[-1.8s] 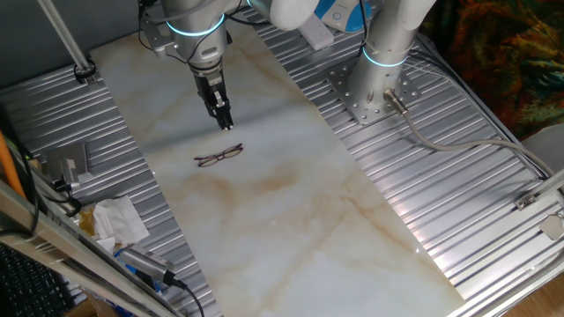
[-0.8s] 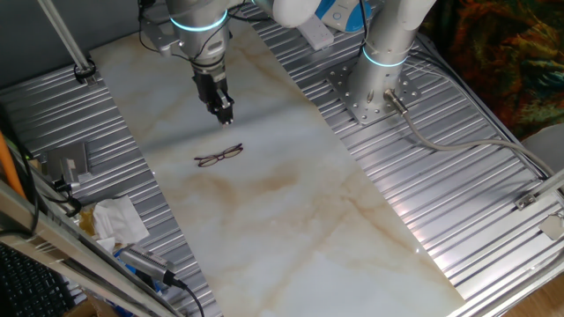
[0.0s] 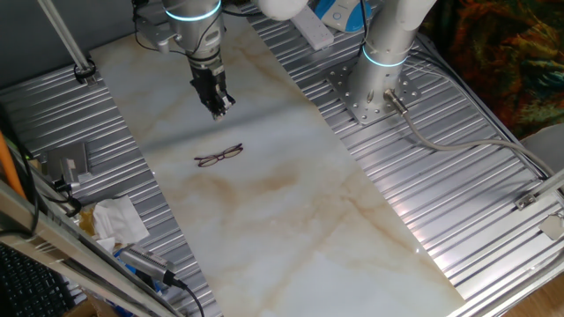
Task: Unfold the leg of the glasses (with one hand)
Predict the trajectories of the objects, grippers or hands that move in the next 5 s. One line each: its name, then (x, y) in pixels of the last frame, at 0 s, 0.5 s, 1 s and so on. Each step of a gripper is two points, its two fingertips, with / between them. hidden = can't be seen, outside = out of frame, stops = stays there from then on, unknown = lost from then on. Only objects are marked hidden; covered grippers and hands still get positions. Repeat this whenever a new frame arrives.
gripper: (217, 119)/(217, 119) (219, 122)/(214, 117) (219, 126)/(214, 122) (219, 133)/(215, 128) (221, 139)/(217, 135) (222, 146)/(218, 142) (225, 150)/(217, 142) (223, 151)/(219, 146) (212, 153)/(208, 148) (204, 156)/(200, 151) (203, 158)/(199, 153)

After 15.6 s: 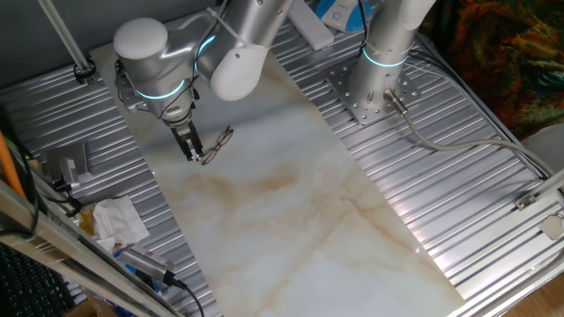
brown-framed glasses: (217, 145) (217, 146) (217, 146) (218, 145) (220, 143) (222, 141) (226, 139) (229, 137) (229, 134) (228, 131) (227, 129)
gripper: (197, 160)/(197, 159) (197, 161)/(196, 159) (197, 160)/(197, 159) (197, 160)/(196, 158) (198, 156)/(197, 155) (199, 152)/(198, 151) (201, 150)/(201, 149) (203, 146)/(202, 145) (200, 144)/(200, 143) (198, 140)/(198, 139) (197, 140)/(196, 139)

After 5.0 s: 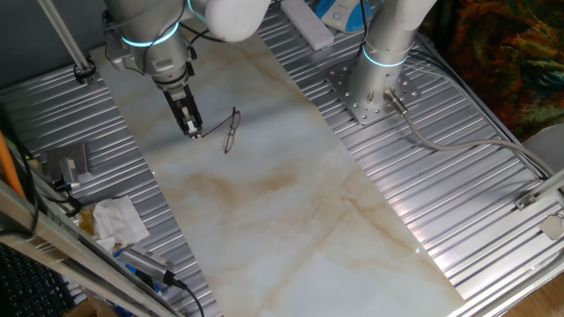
brown-framed glasses: (227, 129) (227, 125) (227, 125) (225, 127) (225, 130) (226, 134) (227, 138) (228, 140) (228, 142) (229, 142) (236, 143)
gripper: (198, 138)/(197, 137) (195, 137)/(195, 136) (196, 135)/(195, 134) (195, 137)/(195, 136) (193, 147)/(192, 145) (196, 149)/(195, 148) (198, 154)/(197, 153) stops

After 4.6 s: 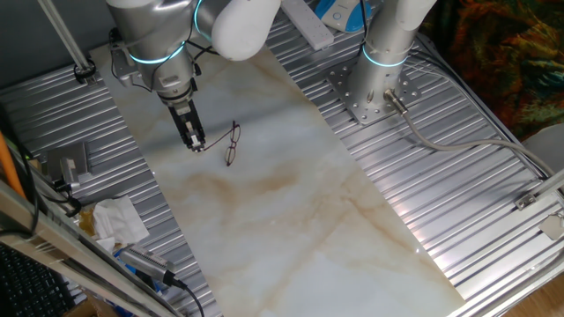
gripper: (199, 153)/(199, 152) (200, 155)/(198, 150) (201, 155)/(198, 150) (204, 155)/(202, 150) (207, 152)/(204, 147) (210, 146)/(208, 142) (215, 139)/(213, 134) (221, 131)/(220, 131) (223, 129)/(223, 129) (225, 126)/(225, 126) (222, 130)/(222, 130)

